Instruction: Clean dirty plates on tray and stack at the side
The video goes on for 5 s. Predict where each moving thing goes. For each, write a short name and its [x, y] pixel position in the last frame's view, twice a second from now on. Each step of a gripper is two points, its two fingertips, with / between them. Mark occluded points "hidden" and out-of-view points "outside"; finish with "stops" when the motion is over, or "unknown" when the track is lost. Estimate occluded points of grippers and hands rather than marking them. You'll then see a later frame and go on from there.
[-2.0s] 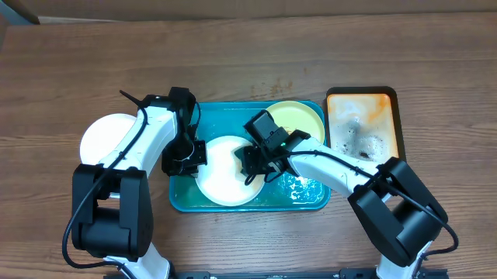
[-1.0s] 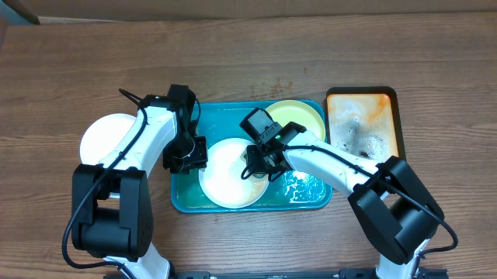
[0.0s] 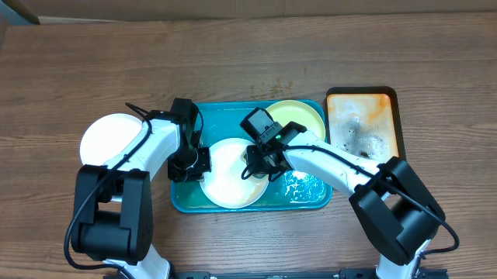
white plate: [234, 173] [227, 175] [221, 175] [223, 169] [224, 167] [208, 169] [191, 155] [212, 136] [216, 132] [207, 129] [141, 136]
green and yellow sponge: [257, 164] [286, 149] [310, 136] [309, 136] [310, 136] [320, 135] [355, 128] [367, 133] stops
robot's left gripper: [201, 180]/[201, 180] [194, 173]/[194, 173] [185, 180]/[185, 180] [187, 181]/[187, 181] [190, 168]/[190, 168] [172, 174]/[172, 174] [162, 160]/[162, 160] [188, 136]/[188, 136] [191, 131]/[191, 131] [182, 132]/[182, 132] [106, 150]/[106, 150]
robot's right gripper: [260, 165]/[261, 165] [283, 138]/[283, 138] [312, 136]/[313, 136] [312, 137]/[312, 137] [312, 138]/[313, 139] [325, 134]/[326, 134] [361, 124]/[362, 124] [369, 131]/[369, 131] stops

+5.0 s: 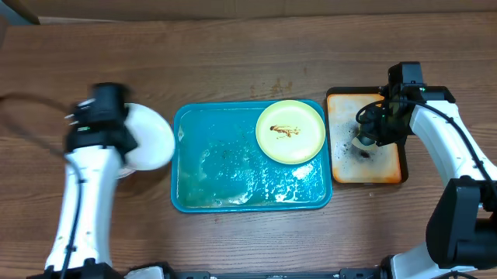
white plate: [141, 136] [114, 152] [114, 148] stops
yellow plate: [290, 132] [290, 132] [290, 132] [290, 132] [290, 132] [290, 132] [290, 133] [273, 161] [251, 165] stops
robot's left gripper: [106, 150]/[106, 150] [79, 171]/[87, 162] [122, 156]/[137, 143] [206, 118]/[230, 117] [237, 115]/[259, 118] [248, 137]/[263, 138] [259, 154]/[271, 154] [238, 158]/[245, 157] [215, 153]/[228, 150] [207, 169]/[223, 166] [222, 171]/[222, 171]
robot's right gripper: [369, 134]/[369, 134] [369, 135]/[369, 135] [369, 135]/[369, 135] [363, 144]/[364, 145] [359, 155]/[360, 155] [365, 137]/[365, 138] [365, 140]/[366, 140] [365, 141]/[366, 141] [365, 141]/[366, 142] [366, 142]/[366, 142] [356, 140]/[356, 140]

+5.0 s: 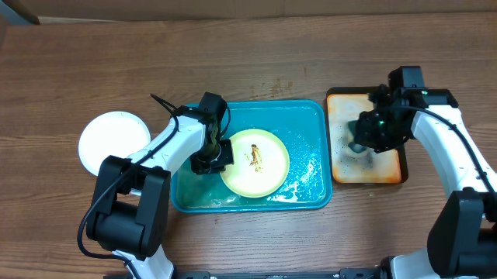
yellow plate: [254, 163] [258, 162] [261, 162] [264, 164] [265, 166] [266, 167] stops
green and yellow sponge: [358, 138] [288, 145] [261, 150] [263, 154] [274, 156] [289, 156] [296, 150] [293, 155] [279, 168] [279, 170] [294, 166]
robot's left gripper: [222, 171]/[222, 171] [226, 169]/[226, 169] [231, 170]/[231, 170] [231, 171]/[231, 171] [232, 172]/[232, 172] stops
robot's right gripper: [356, 140]/[356, 140] [278, 145]/[278, 145] [244, 157]/[245, 157] [255, 162]/[255, 162] [284, 163]/[285, 163] [294, 159]/[294, 159] [309, 146]/[309, 146] [285, 153]/[286, 153] [275, 168]/[275, 168] [278, 171]/[279, 171] [299, 166]/[299, 166]

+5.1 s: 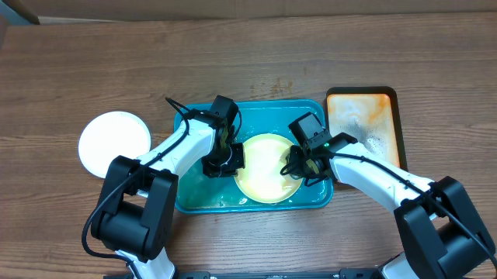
yellow plate: [269, 168] [268, 170] [244, 148] [225, 129] [223, 122] [223, 120] [223, 123] [224, 125] [224, 127] stops
green and yellow sponge: [297, 165] [310, 134] [337, 135] [357, 137] [356, 142] [356, 141] [357, 139] [358, 137] [357, 145] stops
robot's left gripper: [234, 175]/[234, 175] [233, 176]/[233, 176] [215, 148]/[215, 148] [189, 129]/[189, 129] [198, 119]/[198, 119] [201, 114]/[201, 114] [204, 118]/[204, 118] [204, 119]/[204, 119] [205, 121]/[205, 121] stops
robot's right gripper: [300, 166]/[300, 166] [314, 134]/[315, 134] [362, 129]/[363, 130] [360, 137]/[362, 137] [360, 140]/[361, 140] [360, 141]/[361, 141] [350, 148]/[352, 148] [354, 145]/[355, 145] [358, 146]/[360, 147] [354, 141]/[370, 143] [350, 134]/[377, 138]

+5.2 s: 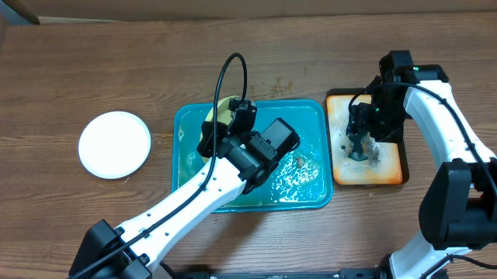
yellow plate: [222, 131] [214, 129] [144, 133] [123, 142] [114, 144] stops
robot's left gripper: [203, 125]/[203, 125] [186, 130]/[186, 130] [103, 150]/[103, 150] [79, 167]/[81, 165] [104, 153]/[120, 138] [143, 181]/[180, 166] [138, 186]/[175, 172] [133, 182]/[173, 167] stops
robot's right gripper: [349, 134]/[376, 139] [349, 135]/[376, 139] [349, 135]/[377, 140] [348, 136]/[376, 141] [347, 135]/[377, 140] [341, 137]/[376, 145] [353, 137]/[379, 142] [362, 131]/[365, 132] [358, 140]/[363, 141] [362, 134]/[370, 136] [363, 137]/[370, 139]

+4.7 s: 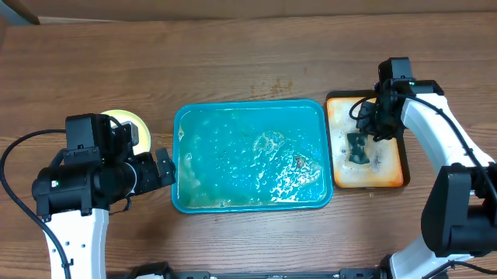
black tray of soapy water: [367, 139] [367, 139] [367, 139] [367, 139] [368, 139] [371, 135] [374, 131] stops
robot's left gripper: [133, 182]/[174, 168] [133, 182]/[174, 168] [133, 182]/[174, 168] [133, 182]/[174, 168] [133, 182]/[174, 168] [134, 183]/[174, 169] [134, 183]/[174, 169] [133, 177]/[174, 166] [119, 186]/[166, 179] [127, 200]/[172, 193] [128, 201]/[172, 191]
robot's right gripper: [365, 129]/[374, 131] [360, 137]/[367, 139] [355, 141]/[368, 144] [360, 138]/[374, 143] [343, 161]/[356, 165] [353, 148]/[368, 152] [357, 145]/[376, 150] [363, 132]/[391, 139] [375, 163]/[419, 170] [378, 168]/[422, 176] [378, 169]/[422, 176]

